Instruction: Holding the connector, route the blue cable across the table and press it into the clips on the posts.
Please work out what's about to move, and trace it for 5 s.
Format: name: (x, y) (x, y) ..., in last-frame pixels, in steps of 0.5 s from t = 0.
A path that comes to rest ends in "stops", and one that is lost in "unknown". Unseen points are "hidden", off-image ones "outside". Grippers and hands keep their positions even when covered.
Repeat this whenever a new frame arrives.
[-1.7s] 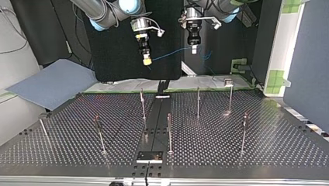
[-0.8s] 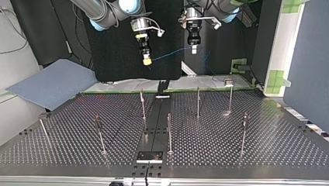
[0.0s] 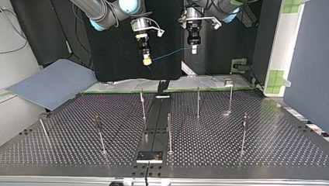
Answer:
blue cable with connector: (199, 50) (199, 50) (199, 50) (199, 50) (199, 50) (199, 50) (199, 50) (200, 50) (202, 51) (202, 52) (201, 57)
robot's left gripper: (194, 53) (194, 53) (194, 53) (194, 53) (194, 53) (194, 53) (194, 53) (195, 53) (199, 52) (198, 53) (211, 64)
robot's right gripper: (148, 61) (148, 61) (148, 61) (148, 61) (148, 61) (148, 61) (148, 61) (148, 61) (151, 55) (153, 55) (160, 64)

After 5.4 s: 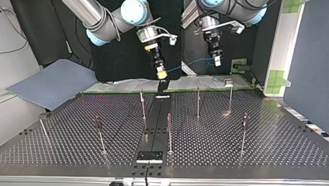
blue cable with connector: (205, 60) (208, 67) (212, 73) (217, 79) (223, 91) (226, 97) (227, 101) (229, 105) (230, 107) (231, 111) (231, 114)
robot's left gripper: (218, 65) (228, 73) (232, 77) (242, 84) (247, 96) (253, 106) (254, 109) (260, 116) (266, 124) (266, 132) (267, 135)
robot's right gripper: (163, 73) (172, 79) (182, 84) (186, 92) (192, 103) (195, 109) (194, 114) (199, 116) (200, 118) (197, 122) (193, 124)

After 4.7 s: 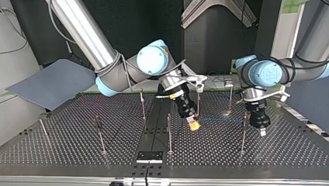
blue cable with connector: (231, 113) (231, 114) (231, 113) (229, 109) (228, 107) stops
robot's left gripper: (264, 135) (265, 135) (265, 131) (255, 124) (253, 111) (253, 105) (247, 104) (234, 109) (232, 117) (231, 127) (229, 130)
robot's right gripper: (196, 123) (192, 124) (189, 124) (188, 123) stops

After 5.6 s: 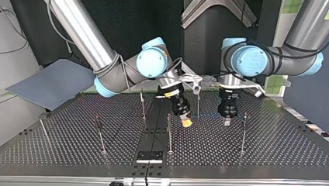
blue cable with connector: (225, 106) (223, 100) (221, 95) (219, 92) (218, 89) (218, 91) (217, 95) (216, 98) (216, 102) (215, 101) (215, 96)
robot's left gripper: (227, 124) (221, 105) (216, 96) (214, 94) (212, 90) (212, 90) (213, 97) (212, 104) (216, 110) (215, 107) (214, 98)
robot's right gripper: (188, 119) (185, 108) (179, 99) (178, 92) (178, 86) (175, 89) (174, 91) (167, 95) (161, 100) stops

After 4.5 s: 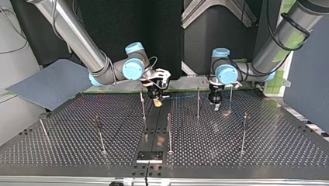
blue cable with connector: (215, 101) (215, 96) (215, 92) (215, 90) (215, 90) (214, 89) (214, 89) (214, 89) (214, 89) (213, 90) (212, 92)
robot's left gripper: (215, 107) (214, 98) (212, 92) (203, 89) (194, 87) (187, 95) (184, 97) (183, 101) (186, 102) (187, 102) (190, 106)
robot's right gripper: (159, 101) (159, 100) (160, 100) (160, 100) (159, 100) (157, 101) (157, 102) (157, 101) (157, 101) (155, 104) (150, 107)

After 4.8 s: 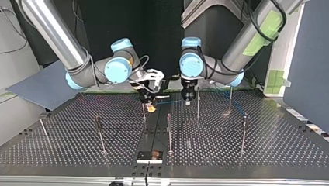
blue cable with connector: (213, 91) (211, 93) (209, 95) (207, 97) (207, 98) (205, 103) (203, 107) (202, 107) (202, 103) (200, 99) (198, 95)
robot's left gripper: (188, 105) (192, 109) (194, 114) (187, 116) (189, 121) (188, 133) (193, 142) (191, 138) (193, 127) (186, 110) (177, 105)
robot's right gripper: (153, 105) (146, 110) (136, 115) (135, 113) (135, 114) (130, 117) (125, 123) (122, 128) (123, 127) (124, 127) (121, 129)

